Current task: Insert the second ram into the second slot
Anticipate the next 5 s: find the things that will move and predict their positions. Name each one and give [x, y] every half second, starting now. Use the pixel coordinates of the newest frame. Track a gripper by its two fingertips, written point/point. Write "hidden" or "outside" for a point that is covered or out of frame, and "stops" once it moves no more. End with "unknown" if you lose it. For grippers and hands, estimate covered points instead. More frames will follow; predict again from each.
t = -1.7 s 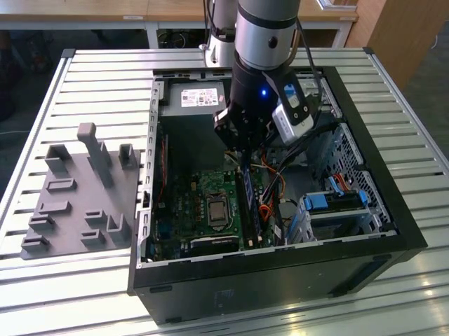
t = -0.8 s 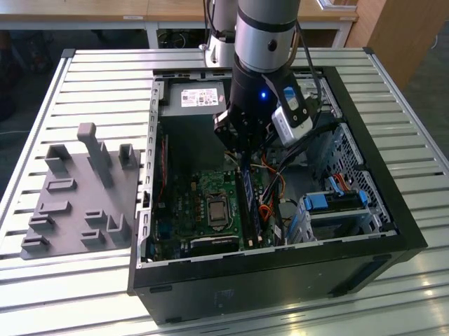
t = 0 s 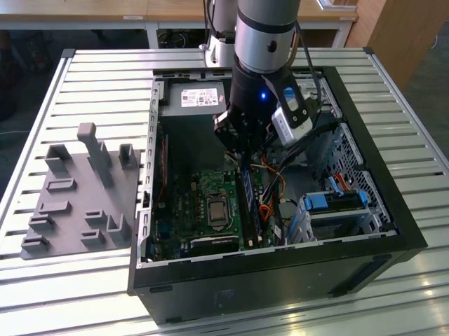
RAM stick: [246, 174] [246, 174] [246, 175] [246, 176] [246, 178] [246, 178] [246, 178] [246, 180] [246, 181] [246, 183] [246, 186]
black robot gripper: [243, 171]/[249, 171] [243, 171]/[248, 171] [243, 172]/[248, 172] [243, 173]/[248, 173] [243, 174]/[248, 174] [243, 175]/[248, 175] [243, 176]/[248, 176] [242, 177]/[248, 177] [242, 179]/[248, 179] [243, 181]/[248, 181] [243, 183]/[248, 183]

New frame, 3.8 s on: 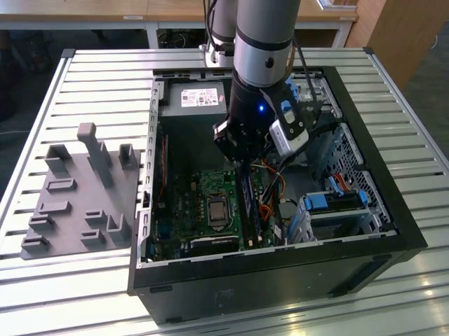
RAM stick: [246, 181] [246, 183] [246, 185] [246, 187] [246, 189] [246, 190] [247, 192] [247, 193] [247, 194] [247, 197] [246, 198]
black robot gripper: [242, 178]/[248, 178] [242, 180]/[248, 180] [243, 182]/[248, 182] [243, 184]/[248, 184] [243, 186]/[248, 186] [244, 188]/[248, 188] [244, 189]/[249, 189] [244, 190]/[249, 190] [244, 191]/[249, 191] [244, 193]/[249, 193] [243, 195]/[248, 195]

